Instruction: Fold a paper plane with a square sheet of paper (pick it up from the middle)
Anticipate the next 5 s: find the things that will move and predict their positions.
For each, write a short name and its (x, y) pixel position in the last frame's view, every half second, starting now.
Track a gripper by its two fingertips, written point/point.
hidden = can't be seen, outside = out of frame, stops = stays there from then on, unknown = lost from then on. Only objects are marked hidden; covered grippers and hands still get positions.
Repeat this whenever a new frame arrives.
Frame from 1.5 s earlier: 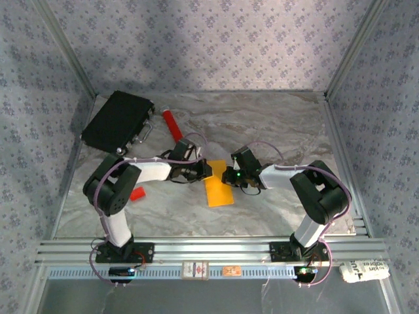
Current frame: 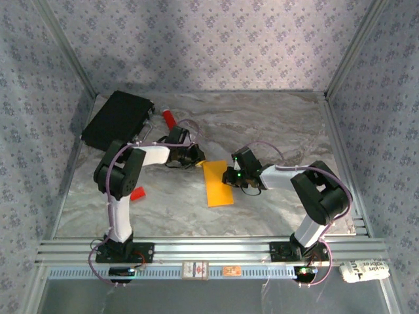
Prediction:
robot's left gripper: (205, 161)/(205, 160) (203, 156)/(204, 156) (209, 165)/(210, 165) (209, 165)/(210, 164) (216, 164)/(217, 163) (213, 172)/(214, 172) (213, 172)/(214, 172) (213, 172)/(214, 171) (213, 172)/(214, 171) (213, 172)/(215, 171) (212, 168)/(217, 165)
robot's right gripper: (224, 180)/(225, 180) (225, 180)/(225, 180) (225, 180)/(225, 180) (226, 179)/(227, 179) (233, 179)/(239, 182) (231, 190)/(238, 195) (228, 194)/(234, 198) (225, 189)/(230, 193) (224, 186)/(229, 190) (226, 184)/(228, 186) (228, 181)/(228, 181)

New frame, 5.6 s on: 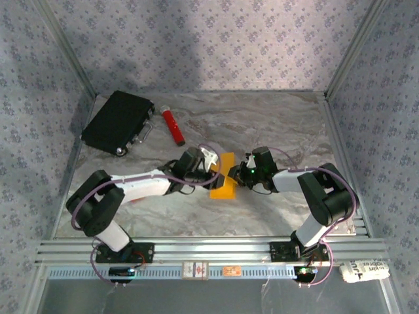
robot's left gripper: (218, 177)/(224, 180) (228, 188)/(236, 204) (225, 184)/(232, 200) (228, 186)/(232, 196) (228, 191)/(229, 194) (227, 192)/(227, 193) (229, 187)/(229, 187) (232, 188)/(232, 188) (229, 186)/(229, 186) stops
robot's right gripper: (227, 175)/(228, 177) (227, 176)/(229, 177) (227, 176)/(229, 178) (227, 176)/(229, 177) (228, 175)/(229, 177) (230, 174)/(233, 176) (246, 174)/(250, 178) (245, 187)/(245, 187) (233, 193)/(233, 193) (237, 190)/(237, 191) (238, 190)/(238, 190)

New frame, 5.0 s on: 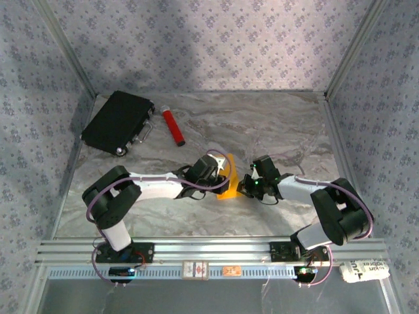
robot's left gripper: (227, 184)/(228, 184) (229, 183)/(229, 183) (229, 184)/(229, 184) (223, 178)/(223, 178) (220, 181)/(220, 181) (219, 179)/(219, 179) (219, 179)/(220, 179) (220, 180)/(220, 180) (218, 184)/(218, 184) stops

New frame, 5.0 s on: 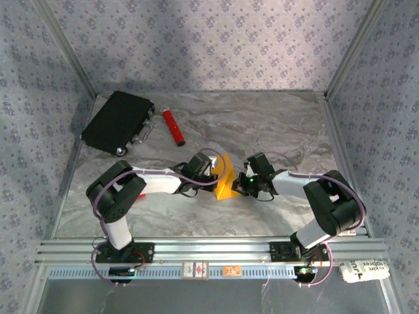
robot's right gripper: (232, 190)/(232, 190) (232, 189)/(232, 189) (232, 189)/(232, 189) (232, 189)/(232, 189) (232, 189)/(232, 189) (232, 189)/(232, 189) (232, 189)/(232, 189) (232, 189)/(232, 189) (233, 185)/(233, 185) (222, 176)/(222, 176) (224, 181)/(224, 181)

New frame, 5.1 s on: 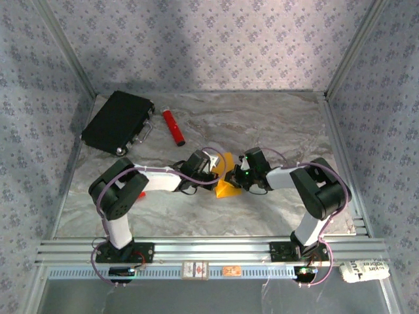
robot's right gripper: (224, 180)/(224, 180) (228, 175)/(228, 175) (231, 170)/(231, 170) (233, 169)/(233, 169) (223, 172)/(224, 172) (223, 184)/(223, 184) (225, 180)/(225, 180) (224, 181)/(224, 181) (225, 176)/(225, 176) stops

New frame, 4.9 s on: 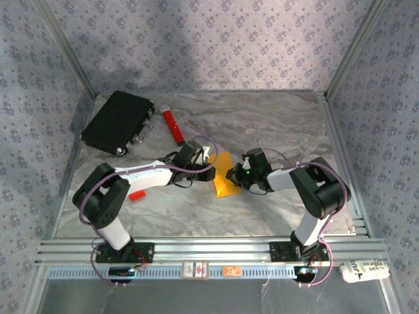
robot's left gripper: (212, 174)/(215, 174) (227, 186)/(227, 186) (229, 189)/(229, 189) (226, 192)/(226, 192) (224, 193)/(224, 193) (217, 199)/(217, 199) (223, 188)/(223, 188) (222, 191)/(222, 191) (221, 193)/(221, 193) (220, 193)/(220, 193) (217, 194)/(217, 194)
robot's right gripper: (226, 178)/(226, 178) (226, 178)/(226, 178) (226, 178)/(226, 178) (226, 178)/(226, 178) (226, 178)/(226, 178) (226, 178)/(226, 178) (226, 178)/(226, 178) (226, 178)/(227, 178) (225, 182)/(225, 182) (231, 177)/(231, 177) (235, 172)/(235, 172)

